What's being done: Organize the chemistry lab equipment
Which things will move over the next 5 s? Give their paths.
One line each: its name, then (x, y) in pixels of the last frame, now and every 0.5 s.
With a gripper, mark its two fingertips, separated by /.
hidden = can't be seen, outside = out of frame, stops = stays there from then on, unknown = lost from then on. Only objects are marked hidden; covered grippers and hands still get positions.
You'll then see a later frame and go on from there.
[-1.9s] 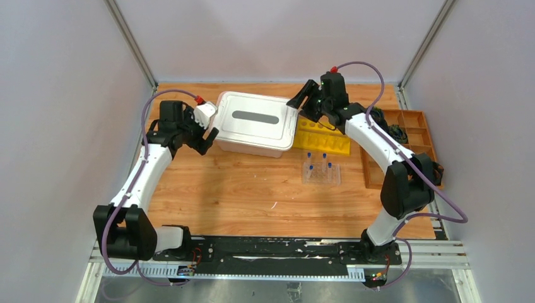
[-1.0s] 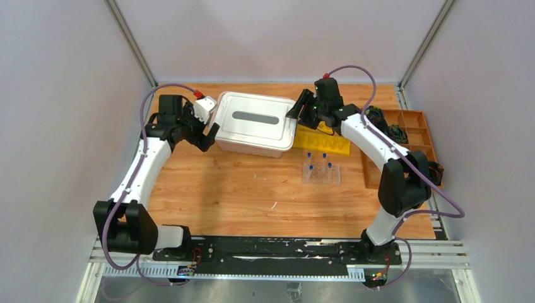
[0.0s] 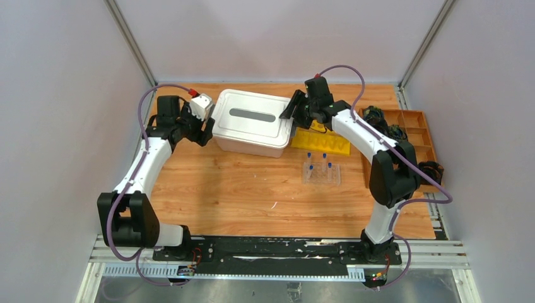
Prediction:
robot's left gripper: (197, 125)/(212, 135) (197, 122)/(212, 131) (196, 119)/(211, 128) (197, 111)/(212, 119) (193, 112)/(211, 120) (190, 111)/(209, 119) (190, 111)/(212, 118) (194, 113)/(213, 116) (196, 115)/(215, 118) (197, 116)/(215, 120) (197, 118)/(215, 122)
robot's right gripper: (280, 117)/(291, 123) (280, 108)/(290, 113) (281, 105)/(290, 110) (290, 110)/(299, 115) (281, 113)/(293, 116) (286, 115)/(296, 118) (283, 116)/(294, 119) (286, 121)/(306, 128) (280, 122)/(296, 132) (277, 118)/(288, 127) (278, 117)/(289, 123)

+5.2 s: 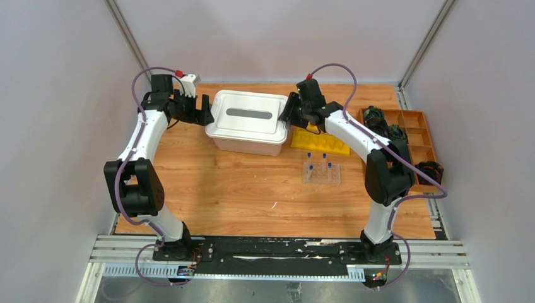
robot's left gripper: (195, 115)/(214, 119) (198, 119)/(214, 117) (205, 117)/(217, 114) (205, 114)/(215, 114) (206, 114)/(216, 116) (207, 114)/(216, 116) (208, 114)/(217, 116) (200, 103)/(221, 109) (177, 126)/(200, 134) (185, 153)/(207, 159) (190, 145)/(211, 149)
robot's right gripper: (280, 119)/(290, 123) (282, 119)/(291, 121) (279, 116)/(287, 117) (278, 116)/(287, 117) (278, 116)/(287, 117) (278, 116)/(287, 116) (278, 116)/(287, 117) (278, 115)/(296, 116) (318, 113)/(344, 115) (356, 157)/(382, 161) (365, 158)/(389, 164)

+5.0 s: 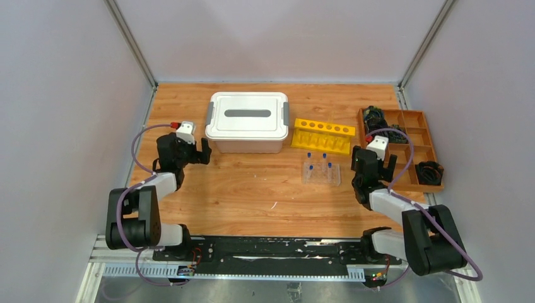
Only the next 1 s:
robot's right gripper: (366, 158)/(389, 165) (356, 154)/(379, 157) (355, 154)/(379, 156)

